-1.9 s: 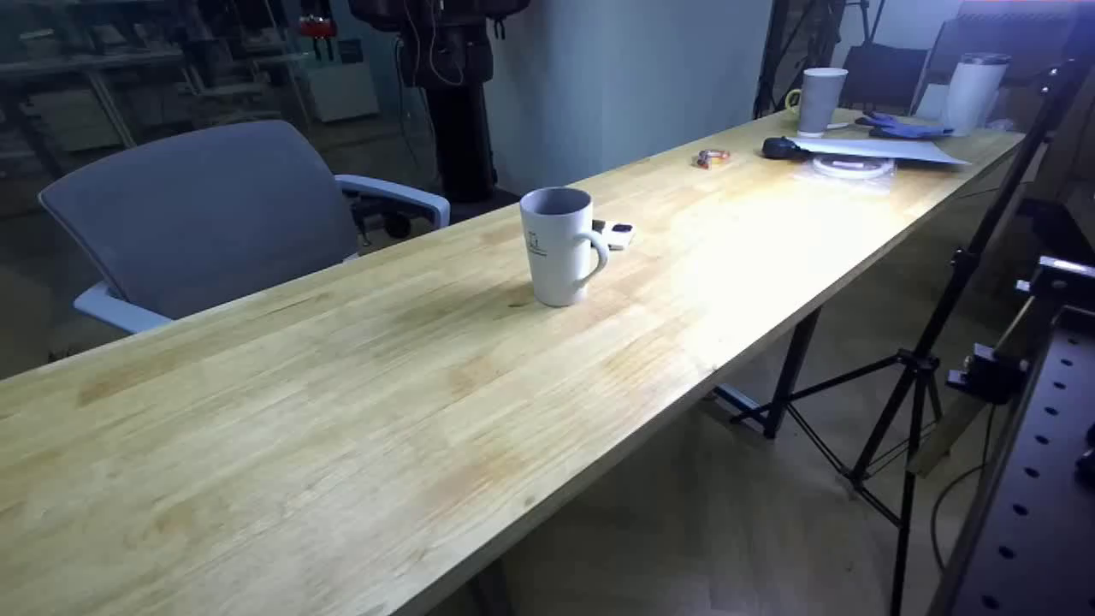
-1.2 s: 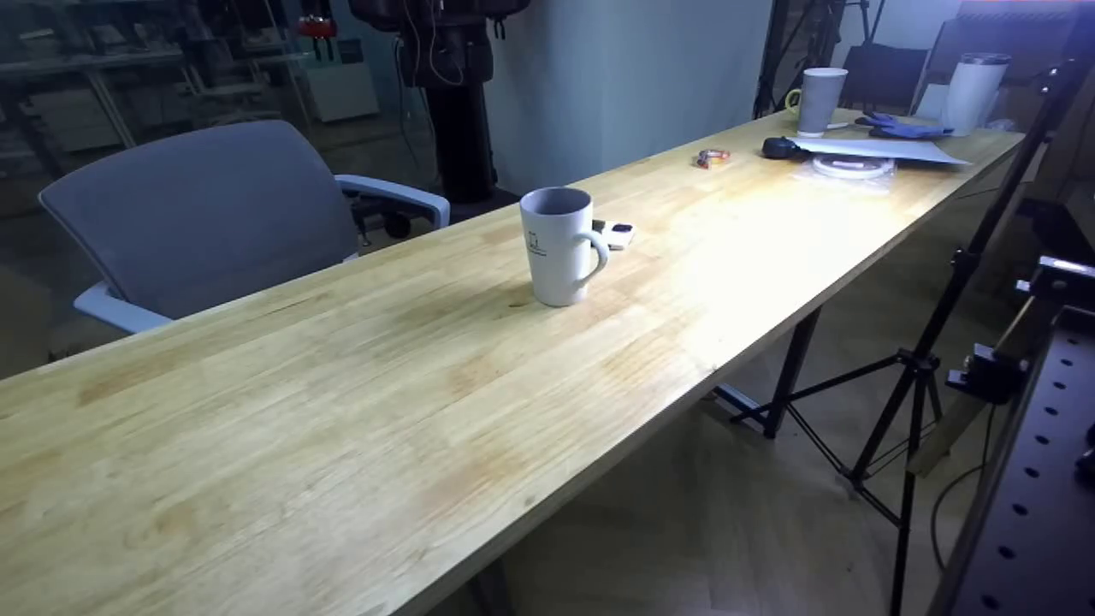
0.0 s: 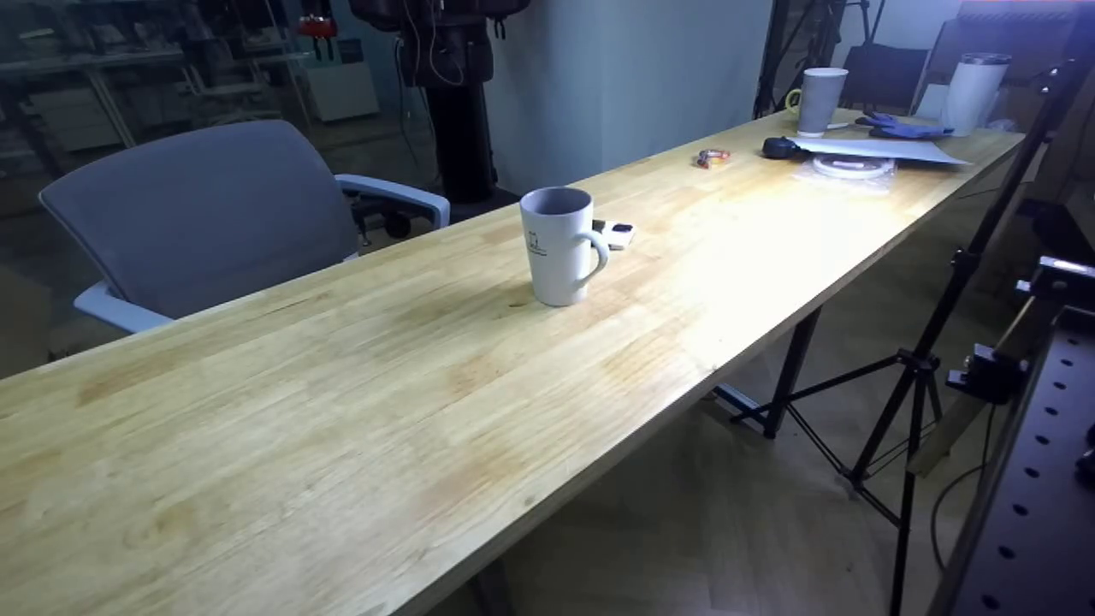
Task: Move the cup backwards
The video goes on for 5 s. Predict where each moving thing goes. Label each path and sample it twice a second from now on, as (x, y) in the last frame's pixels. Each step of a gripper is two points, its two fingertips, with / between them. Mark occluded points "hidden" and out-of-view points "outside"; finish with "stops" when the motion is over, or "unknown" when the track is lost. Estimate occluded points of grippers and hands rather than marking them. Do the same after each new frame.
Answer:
gripper: outside outside outside outside outside outside outside outside (519, 18)/(446, 32) (508, 58)/(434, 75) (522, 98)/(450, 120)

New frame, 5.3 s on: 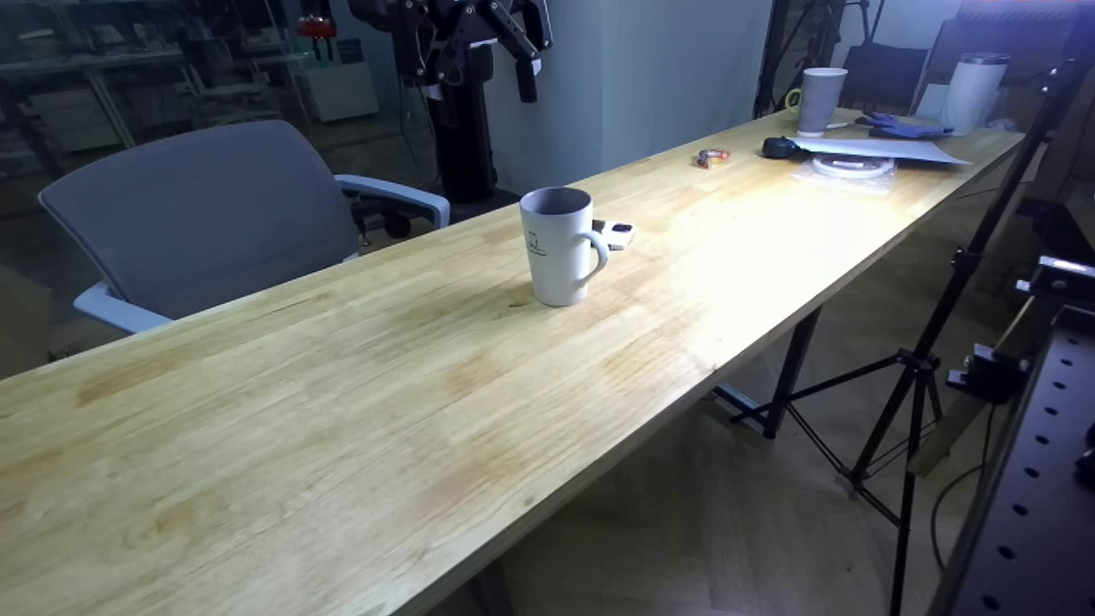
white mug with logo: (561, 246) (561, 246) (561, 246) (561, 246) (561, 246) (561, 246) (561, 246) (561, 246) (570, 243) (588, 239) (578, 217)
gripper: (526, 102)/(455, 123) (528, 106)/(456, 128) (539, 142)/(470, 167) (543, 168)/(478, 193) (550, 191)/(488, 219) (560, 199)/(500, 227) (573, 214)/(514, 242) (573, 226)/(526, 250) (561, 238)/(543, 248) (568, 238)/(562, 241) (563, 212)/(557, 215)

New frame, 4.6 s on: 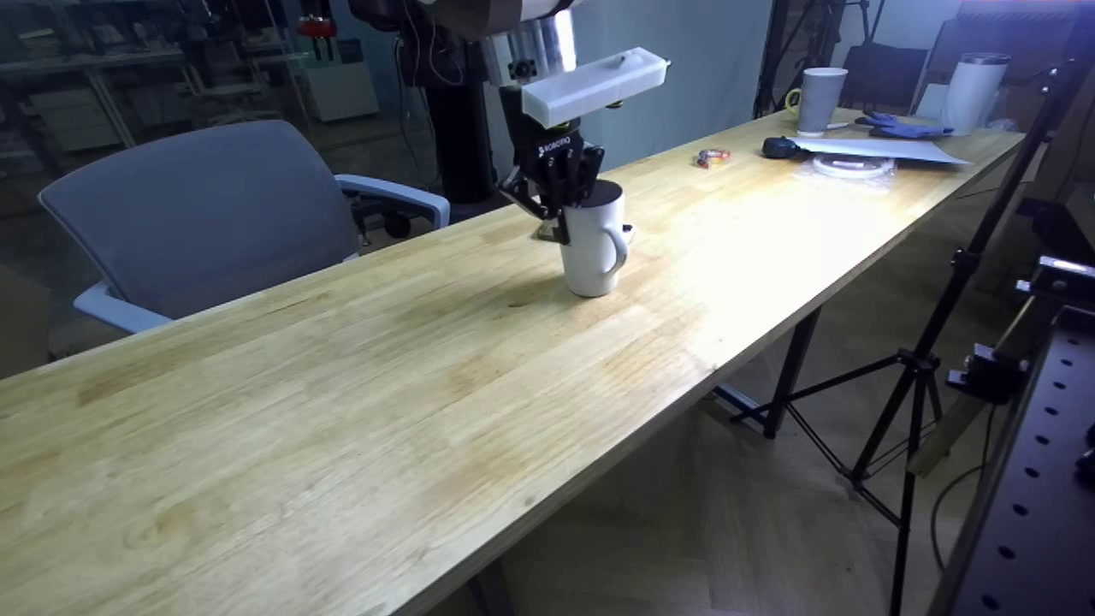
white mug with logo: (592, 238) (574, 212) (549, 202) (526, 212) (489, 215) (470, 224) (461, 227) (456, 229) stops
gripper: (570, 237)/(565, 240) (557, 206)/(552, 209) (526, 198)/(520, 201) (509, 210)/(503, 212) (468, 214)/(462, 216) (447, 224)/(441, 226) (442, 228)/(436, 231) (435, 229)/(429, 232) (433, 229)/(428, 232) (451, 229)/(420, 244) (455, 203)/(402, 233)

